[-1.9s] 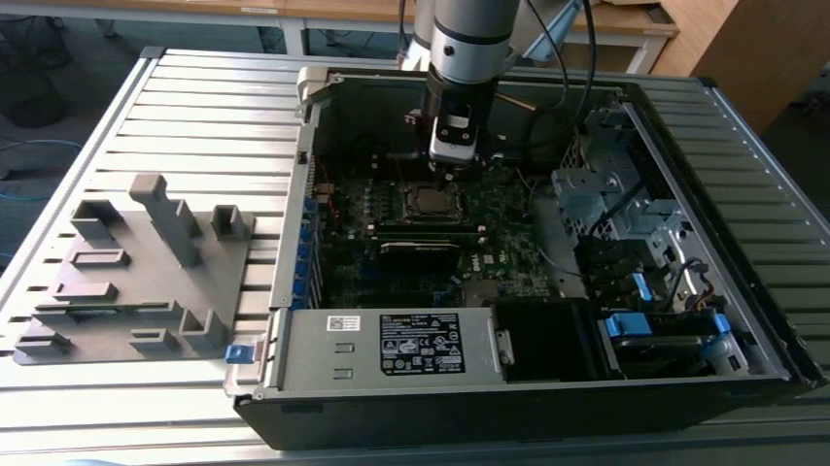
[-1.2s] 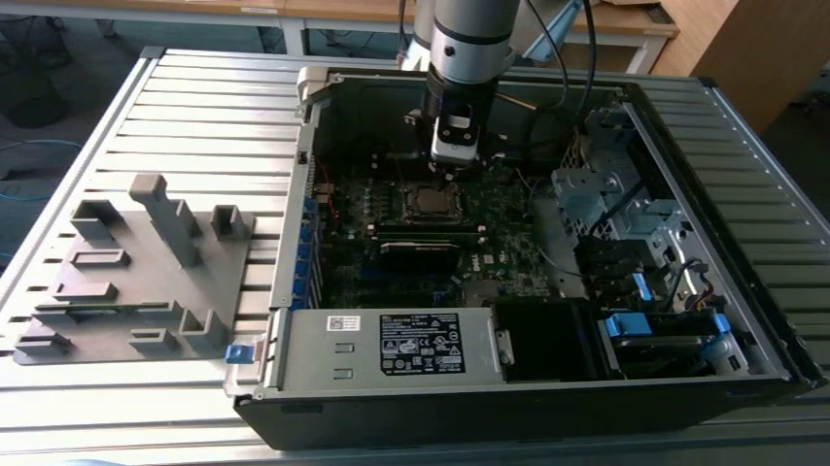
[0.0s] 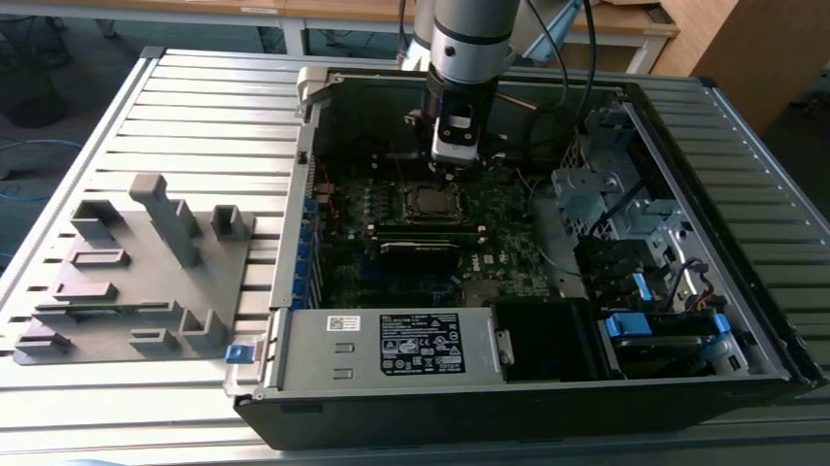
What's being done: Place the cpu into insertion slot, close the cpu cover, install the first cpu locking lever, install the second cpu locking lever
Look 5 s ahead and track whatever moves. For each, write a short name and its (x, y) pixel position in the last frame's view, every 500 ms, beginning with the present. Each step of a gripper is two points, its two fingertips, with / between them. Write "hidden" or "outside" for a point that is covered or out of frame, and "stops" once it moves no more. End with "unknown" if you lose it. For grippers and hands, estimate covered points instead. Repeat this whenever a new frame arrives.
gripper: (447, 188)/(447, 188) (447, 189)/(446, 188) (447, 189)/(446, 189) (447, 189)/(446, 189) (446, 190)/(446, 189) (446, 190)/(446, 190) (446, 191)/(446, 191) (446, 191)/(446, 191) (443, 192)/(443, 192) (436, 192)/(435, 192) (430, 193)/(429, 193)

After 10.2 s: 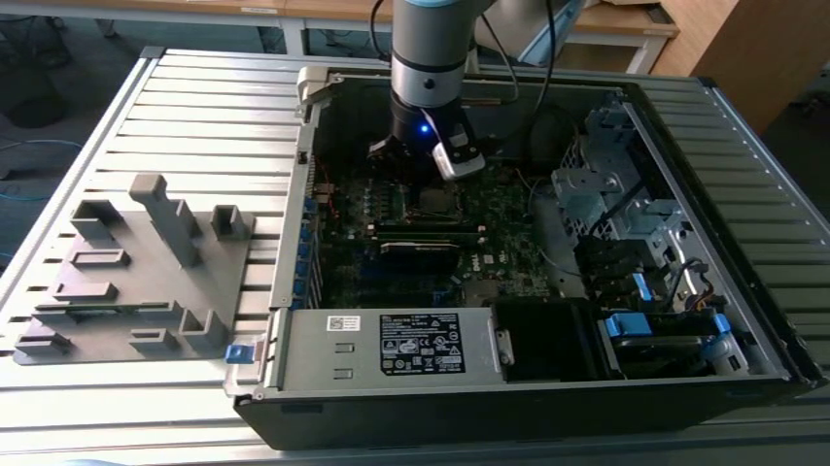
gripper: (420, 202)/(420, 202) (420, 203)/(420, 203) (420, 203)/(420, 203) (420, 204)/(420, 204) (420, 204)/(420, 204) (420, 201)/(420, 201) (421, 197)/(420, 197) (421, 195)/(421, 195) (424, 195)/(424, 195) (432, 195)/(431, 195) (439, 195)/(438, 195)

